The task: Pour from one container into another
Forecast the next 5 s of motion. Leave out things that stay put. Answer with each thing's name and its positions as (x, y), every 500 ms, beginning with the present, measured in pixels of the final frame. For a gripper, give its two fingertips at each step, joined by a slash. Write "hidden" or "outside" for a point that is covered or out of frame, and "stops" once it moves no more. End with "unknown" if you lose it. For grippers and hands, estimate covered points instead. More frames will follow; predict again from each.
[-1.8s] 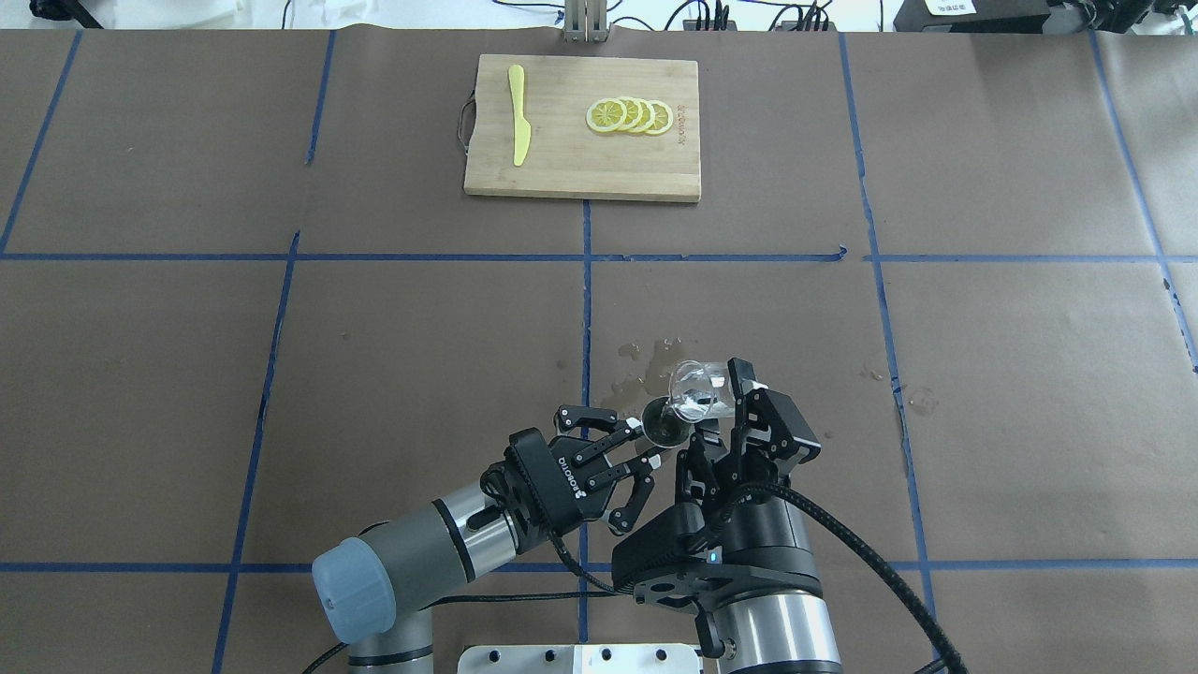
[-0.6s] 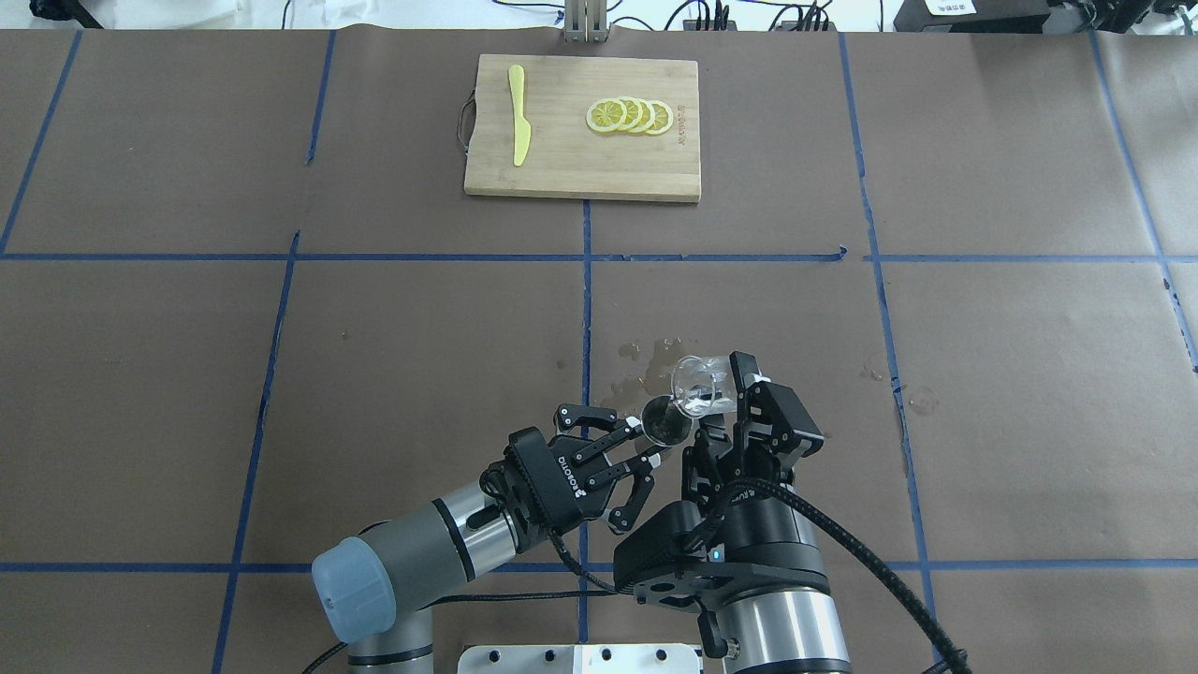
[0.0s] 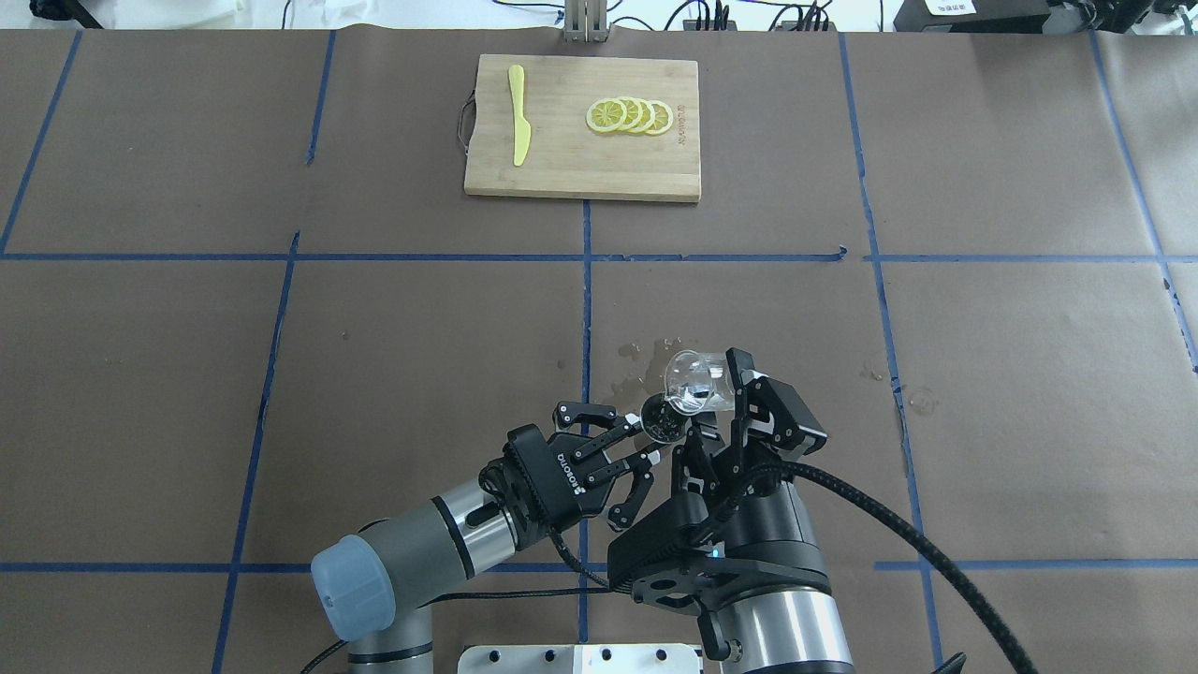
steel jigger: (661, 417) (657, 407) (628, 376) (574, 334) (510, 300) (381, 253) (265, 246) (199, 240) (161, 236) (112, 239) (76, 260)
small clear glass measuring cup: (702, 382) (699, 370) (709, 354) (729, 349) (761, 351) (819, 343) (839, 332) stops
robot's left gripper: (667, 417)/(677, 435) (667, 410)/(677, 427) (639, 375)/(651, 391) (575, 328)/(589, 342) (482, 284)/(497, 295) (379, 252)/(394, 260) (251, 247)/(266, 252) (208, 237)/(223, 239) (176, 233)/(192, 235) (115, 233)/(133, 236) (84, 259)/(102, 261)
robot's right gripper: (698, 378)/(734, 346) (686, 370)/(731, 338) (675, 347)/(733, 327) (694, 342)/(753, 332) (742, 346)/(797, 341) (786, 336)/(839, 333) (808, 325)/(861, 324) stops

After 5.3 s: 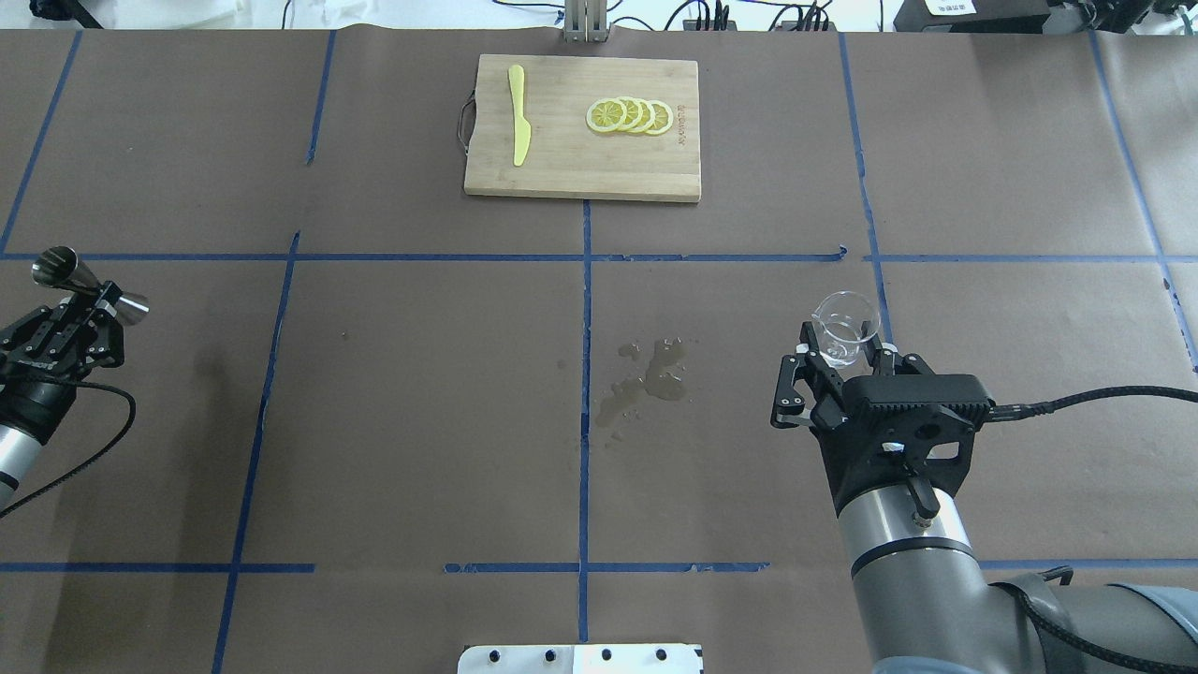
steel jigger: (86, 283) (83, 311) (91, 331) (101, 348) (107, 354) (107, 356) (105, 362) stops
robot's left gripper: (99, 284)/(115, 286) (97, 313)/(112, 314) (101, 330)/(117, 331) (116, 347)/(131, 349) (120, 353)/(135, 355) (119, 356)/(135, 358) (96, 361)/(143, 368) (92, 376)/(159, 388) (90, 398)/(154, 410) (31, 409)/(94, 421) outside/(28, 423)

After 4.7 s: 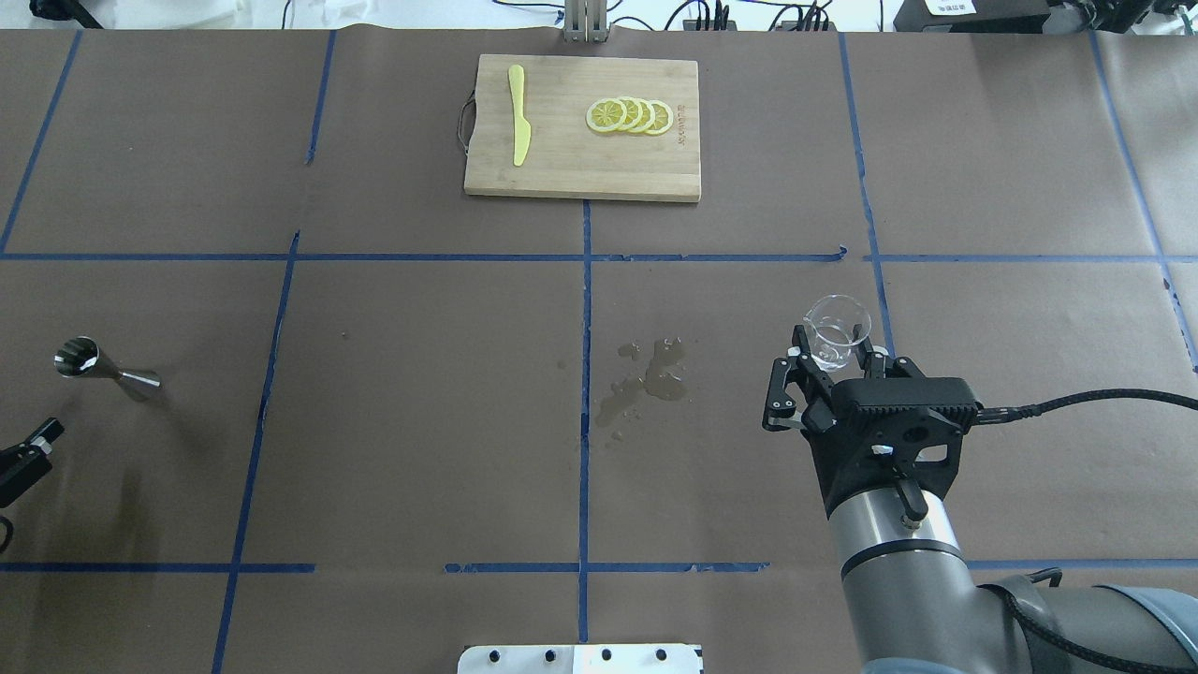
small clear glass measuring cup: (837, 331) (836, 331) (833, 330) (828, 335) (823, 344) (840, 360) (857, 376) (878, 388) stops
robot's left gripper: outside/(58, 422) outside/(25, 428) outside/(11, 405) outside/(27, 337) outside/(23, 256) outside/(7, 213) outside/(10, 201) outside/(12, 197) stops
robot's right gripper: (800, 327)/(852, 326) (800, 326)/(852, 326) (796, 325)/(848, 325) (792, 329)/(844, 329) (786, 340)/(834, 343) (787, 351)/(830, 355) (829, 366)/(869, 370) (850, 381)/(888, 384) (856, 383)/(893, 386) (859, 384)/(897, 387) (856, 385)/(908, 389)

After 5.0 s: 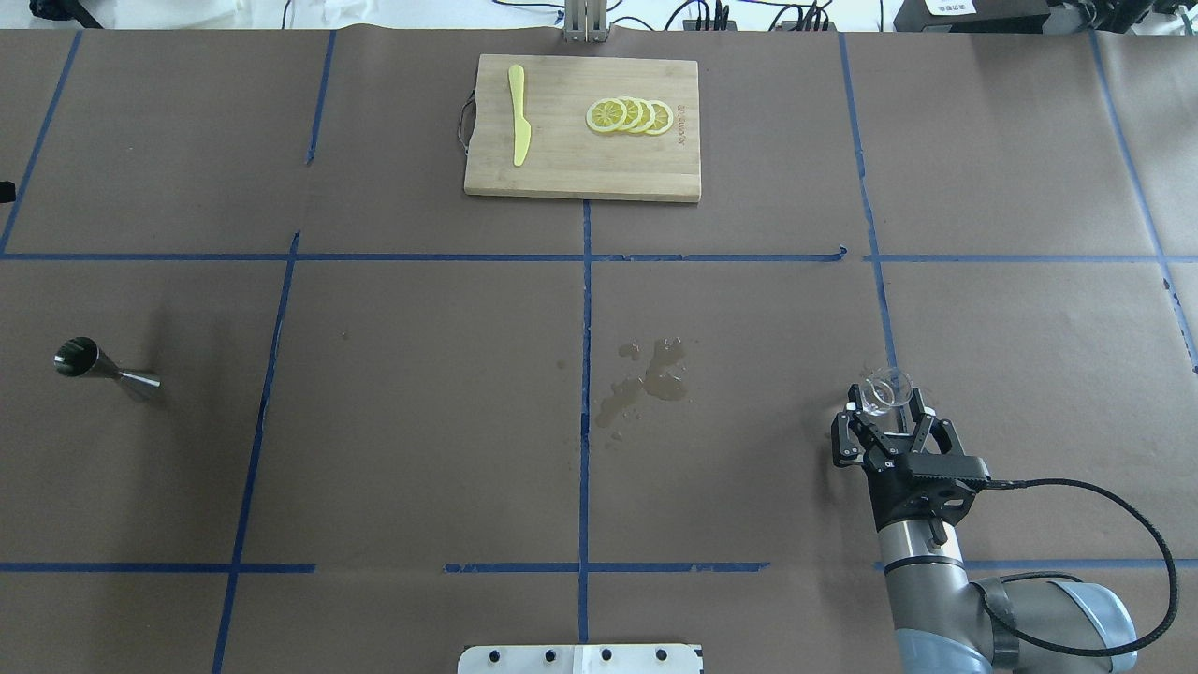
robot's left gripper: outside/(14, 191) outside/(15, 188) outside/(15, 187) outside/(15, 187) outside/(16, 186) outside/(17, 188) outside/(27, 184) outside outside outside outside
robot's right gripper: (856, 386)/(908, 390) (851, 399)/(922, 403) (856, 425)/(929, 424) (903, 441)/(979, 437) (963, 433)/(1039, 429) (989, 374)/(1066, 370) (1017, 283)/(1094, 278) (1102, 223)/(1174, 209) outside outside outside

